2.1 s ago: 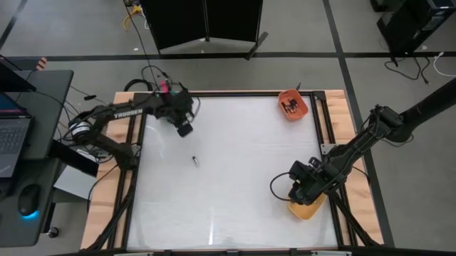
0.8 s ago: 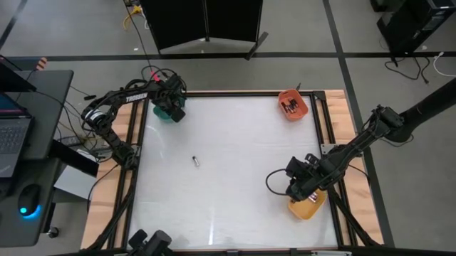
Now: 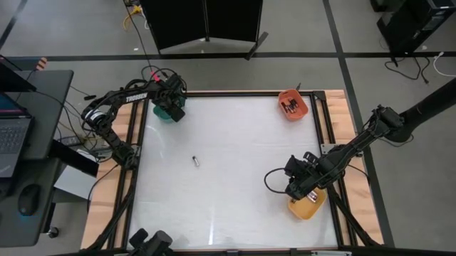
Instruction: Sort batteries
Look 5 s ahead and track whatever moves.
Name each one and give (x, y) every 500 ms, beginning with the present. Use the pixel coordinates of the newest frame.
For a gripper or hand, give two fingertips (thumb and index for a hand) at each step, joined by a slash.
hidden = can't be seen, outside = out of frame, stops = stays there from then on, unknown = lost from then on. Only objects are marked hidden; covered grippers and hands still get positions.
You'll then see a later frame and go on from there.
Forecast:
silver battery: (195, 161) (195, 161) (195, 161) (195, 161) hidden hidden hidden hidden (232, 159) stops
robot's left gripper: (168, 108)/(172, 111) (169, 100)/(170, 100) (181, 103)/(181, 103) (191, 136)/(191, 136) (191, 154)/(191, 156) (198, 156)/(194, 162) (197, 158)/(193, 163) (195, 159)/(192, 163) (213, 164)/(212, 166) (233, 154)/(233, 156) (234, 156)/(234, 158)
robot's right gripper: (290, 180)/(294, 173) (289, 177)/(293, 170) (281, 168)/(283, 164) (251, 164)/(251, 164) (250, 165)/(250, 164) (250, 165)/(250, 165) (251, 166)/(251, 166) (251, 167)/(251, 166) (253, 166)/(253, 166) (247, 165)/(247, 165) (236, 161)/(238, 157)

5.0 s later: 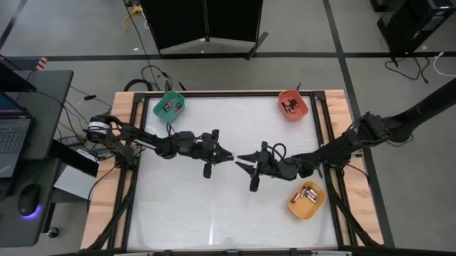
robot's left gripper: (234, 156)/(234, 158) (234, 156)/(234, 158) (234, 155)/(234, 157) (235, 153)/(234, 156) (235, 152)/(234, 158) (235, 152)/(234, 158) (233, 159)/(232, 163) (229, 171)/(229, 171) (229, 170)/(229, 170) stops
robot's right gripper: (236, 161)/(238, 156) (233, 157)/(236, 150) (231, 154)/(232, 150) (231, 154)/(232, 151) (238, 150)/(239, 147) (269, 166)/(270, 163) (300, 192)/(302, 190) (303, 194)/(305, 192) (301, 198)/(303, 196) (300, 201)/(305, 195) (293, 191)/(293, 191)

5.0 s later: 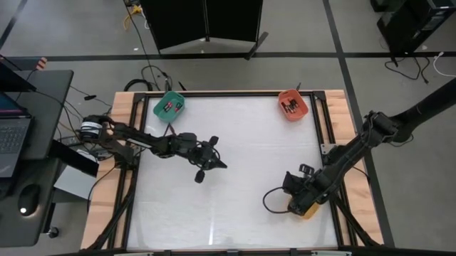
robot's left gripper: (227, 167)/(227, 167) (219, 164)/(219, 164) (213, 161)/(213, 162) (205, 159)/(205, 159) (202, 159)/(202, 159) (201, 159)/(201, 159) (195, 158)/(195, 158) (191, 157)/(191, 157) (187, 156)/(187, 156) (182, 154)/(182, 154) (178, 151)/(178, 151)
robot's right gripper: (293, 191)/(293, 191) (282, 185)/(282, 185) (269, 179)/(269, 178) (258, 174)/(258, 174) (249, 170)/(249, 170) (245, 171)/(245, 170) (248, 165)/(248, 165) (256, 157)/(256, 157) (265, 155)/(265, 155) (270, 153)/(270, 153) (275, 150)/(275, 150)

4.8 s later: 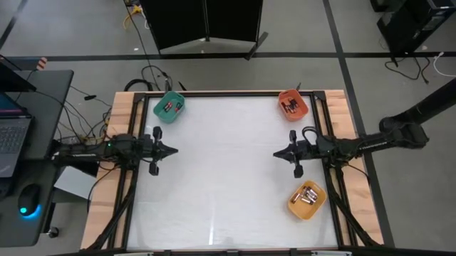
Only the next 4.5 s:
human hand: outside outside outside outside outside outside outside outside (24, 227)/(12, 213) (37, 207)/(26, 189)
robot's left gripper: (178, 152)/(178, 152) (178, 147)/(178, 147) (178, 146)/(178, 146) (177, 140)/(177, 140) (177, 140)/(177, 140) (177, 140)/(177, 140) (177, 146)/(177, 146) stops
robot's right gripper: (273, 155)/(273, 155) (278, 146)/(278, 146) (285, 142)/(285, 142) (284, 133)/(284, 132) stops

